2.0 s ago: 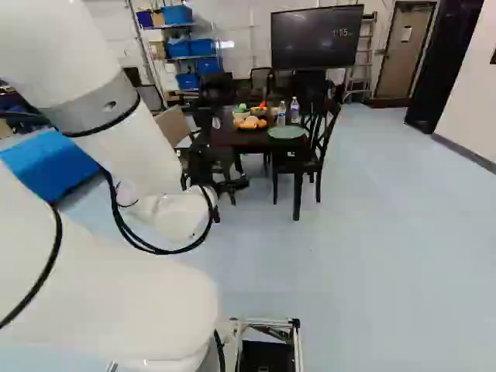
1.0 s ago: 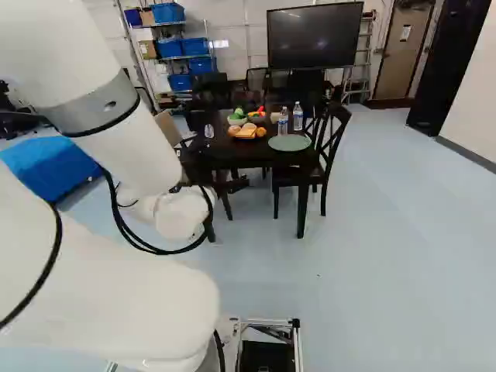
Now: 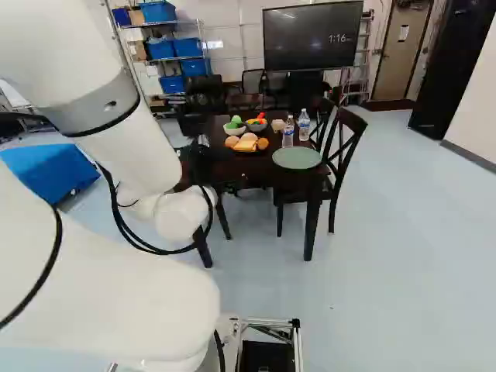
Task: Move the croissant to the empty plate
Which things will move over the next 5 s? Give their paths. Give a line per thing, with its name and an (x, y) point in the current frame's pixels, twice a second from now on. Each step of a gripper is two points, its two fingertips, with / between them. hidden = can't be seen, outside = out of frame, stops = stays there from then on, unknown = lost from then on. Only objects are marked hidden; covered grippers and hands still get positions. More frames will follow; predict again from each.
orange-brown croissant: (263, 143) (255, 148) (239, 153) (232, 159) (232, 163) stops
black gripper with red fingertips: (206, 177)/(245, 176) (206, 177)/(245, 176) (206, 177)/(245, 176) (206, 177)/(245, 176) (206, 177)/(245, 176) (206, 177)/(245, 176) (206, 172)/(245, 171) (207, 159)/(245, 157) (208, 150)/(244, 149) (210, 146)/(244, 145) (212, 146)/(246, 145)

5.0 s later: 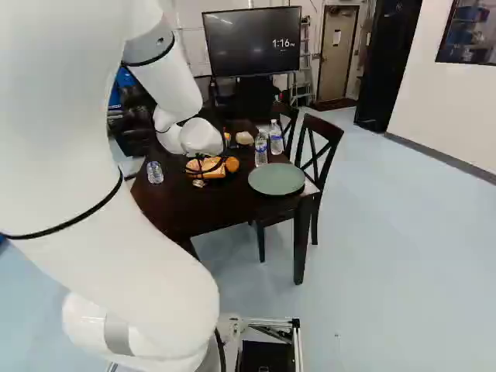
black gripper with red fingertips: (212, 146)/(246, 145) (214, 150)/(247, 150) (216, 154)/(249, 154) (216, 154)/(250, 154) (217, 153)/(250, 154) (218, 153)/(250, 153) (219, 153)/(249, 153) (219, 154)/(247, 154) (219, 154)/(245, 154) (221, 155)/(245, 154) (224, 155)/(244, 155)

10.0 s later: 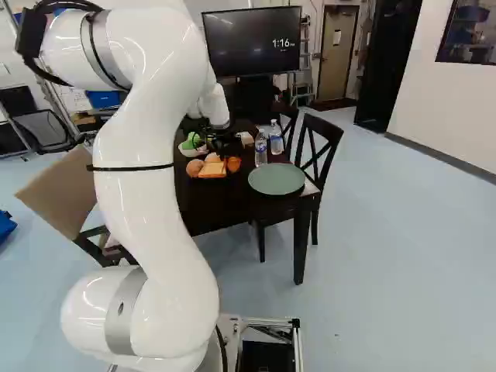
orange-brown croissant: (233, 164) (233, 164) (233, 164) (233, 164) (233, 164) (233, 159) (232, 152) (232, 148) (235, 149) (242, 153) (251, 157)
black gripper with red fingertips: (226, 163)/(240, 161) (226, 163)/(240, 161) (226, 163)/(240, 161) (226, 163)/(240, 161) (226, 162)/(240, 161) (226, 156)/(240, 155) (224, 150)/(238, 149) (224, 146)/(238, 144) (227, 146)/(242, 145) (234, 150)/(249, 148) (242, 153)/(258, 152)

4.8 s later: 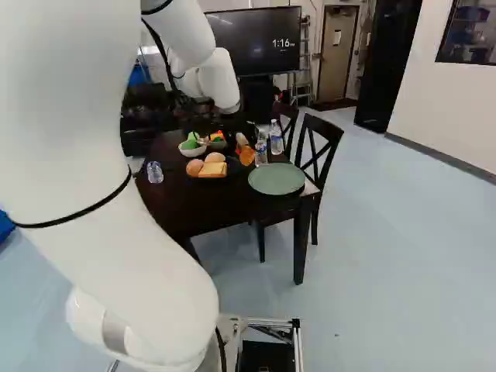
orange-brown croissant: (246, 156) (258, 158) (268, 160) (276, 163) (276, 170) (276, 174) (274, 181) stops
black gripper with red fingertips: (238, 153)/(253, 151) (249, 154)/(265, 153) (260, 156)/(276, 154) (267, 158)/(284, 156) (268, 165)/(284, 163) (267, 169)/(285, 167) (259, 166)/(291, 168) (255, 160)/(292, 163) (245, 158)/(283, 161) (233, 157)/(271, 159) (221, 157)/(259, 158)

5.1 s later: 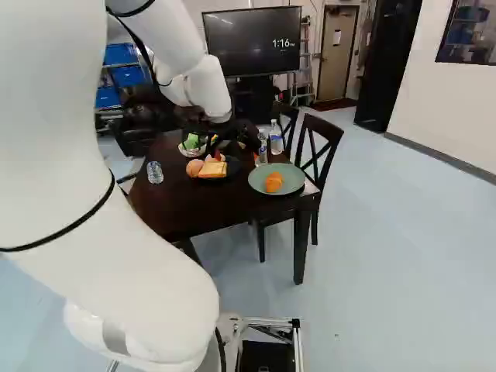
black gripper with red fingertips: (218, 157)/(256, 158) (205, 158)/(243, 157) (192, 160)/(231, 157) (181, 164)/(220, 158) (180, 165)/(219, 159) (183, 166)/(222, 162) (187, 168)/(226, 165) (193, 169)/(231, 166) (196, 170)/(235, 167) (199, 171)/(238, 169) (202, 175)/(242, 173)

